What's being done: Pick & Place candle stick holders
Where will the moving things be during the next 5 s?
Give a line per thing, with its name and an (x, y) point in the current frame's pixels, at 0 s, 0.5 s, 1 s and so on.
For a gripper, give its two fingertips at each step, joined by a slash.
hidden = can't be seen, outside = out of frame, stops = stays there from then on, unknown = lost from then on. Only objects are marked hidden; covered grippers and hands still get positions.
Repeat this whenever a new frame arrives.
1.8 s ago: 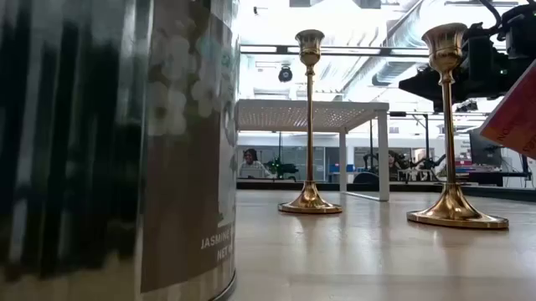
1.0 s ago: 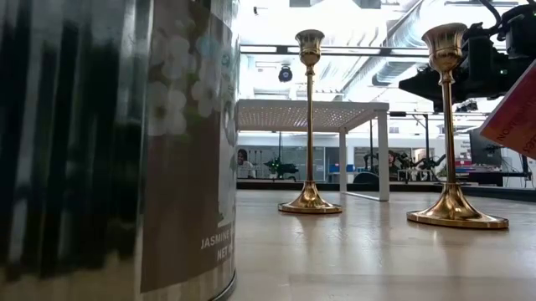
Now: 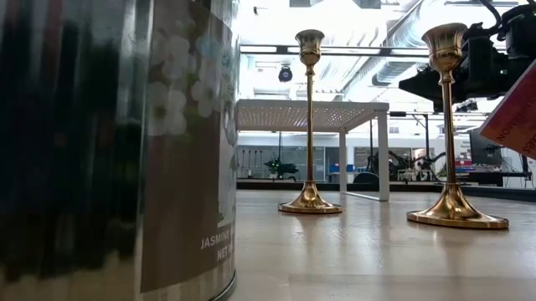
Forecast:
robot's left gripper: (113, 51)/(113, 51) (113, 51)/(113, 51) (114, 50)/(114, 50) (121, 53)/(121, 53) (122, 53)/(122, 53) (132, 56)/(123, 42) (140, 67)/(132, 46) (139, 68)/(129, 47) stops
robot's right gripper: (398, 85)/(398, 85) (398, 85)/(398, 85) (398, 82)/(398, 82) (398, 76)/(398, 76) (423, 18)/(411, 33) outside outside/(371, 9) outside/(362, 15) outside outside/(421, 29) (478, 2)/(441, 40)

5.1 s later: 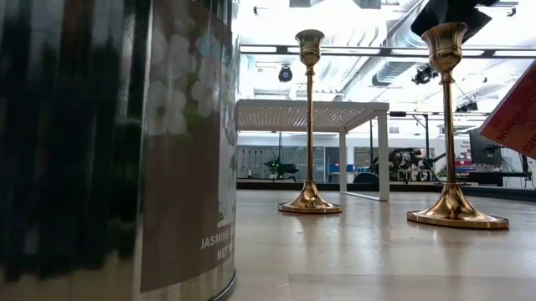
brass candlestick holder: (452, 127) (452, 127) (452, 127) (452, 127) (452, 126) (445, 126) (420, 71) (393, 25) (360, 12) (312, 5) hidden
robot's left gripper: (138, 71)/(128, 50) (138, 71)/(128, 50) (138, 71)/(128, 50) (138, 71)/(128, 50) (137, 71)/(127, 51) (138, 72)/(128, 51) (142, 55)/(132, 33) outside outside outside outside
robot's right gripper: (484, 6)/(445, 44) (466, 38)/(431, 65) (459, 32)/(424, 60) (456, 56)/(421, 80) (447, 63)/(425, 79) (428, 69)/(415, 78) (417, 17)/(407, 26) outside outside outside outside

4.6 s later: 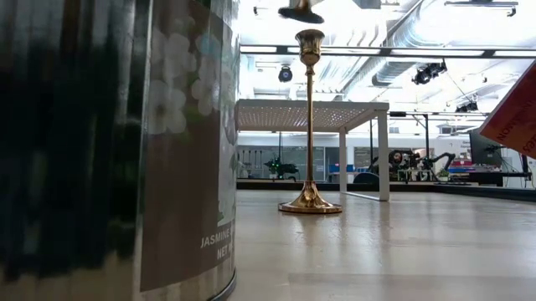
brass candlestick holder: (302, 3) hidden hidden hidden hidden hidden hidden hidden hidden hidden (239, 84)
robot's left gripper: outside outside outside outside outside outside outside outside (237, 13)/(238, 13) (237, 44)/(238, 43) (249, 64)/(250, 63)

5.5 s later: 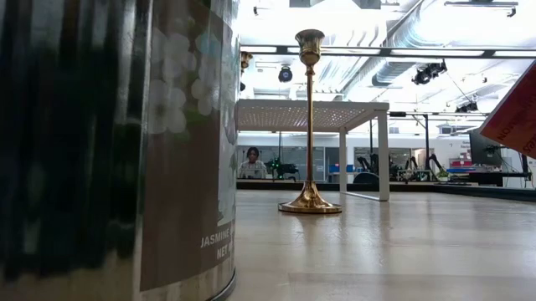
robot's left gripper: (247, 76)/(247, 75) (251, 79)/(252, 79) (253, 83)/(254, 82) (249, 78)/(250, 77) (244, 69)/(246, 67) (222, 42)/(225, 37) (204, 22)/outside outside (152, 41)/outside (139, 87)/(139, 56) (136, 105)/(146, 74)

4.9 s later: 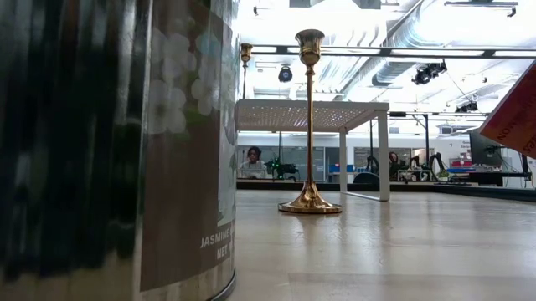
robot's left gripper: (132, 105)/(141, 75) (139, 107)/(147, 75) (144, 102)/(146, 70) (147, 99)/(150, 66) (156, 102)/(158, 68) (154, 99)/(152, 67) (171, 76)/(158, 31) (175, 68)/(163, 24) (162, 75)/(153, 14) (141, 108)/(163, 59) (152, 52)/(172, 2)

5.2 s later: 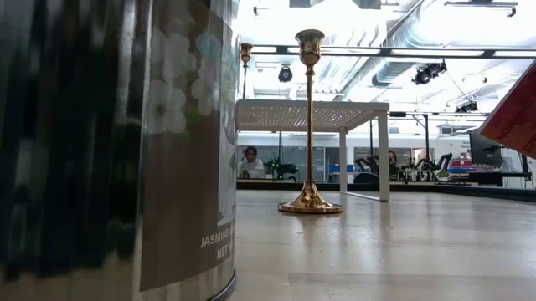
robot's left gripper: (145, 67)/(162, 25) (150, 83)/(161, 43) (158, 91)/(167, 54) (159, 92)/(169, 57) (151, 110)/(158, 80) (150, 113)/(157, 85) (152, 114)/(159, 88) (153, 116)/(160, 94) (157, 129)/(161, 120) stops

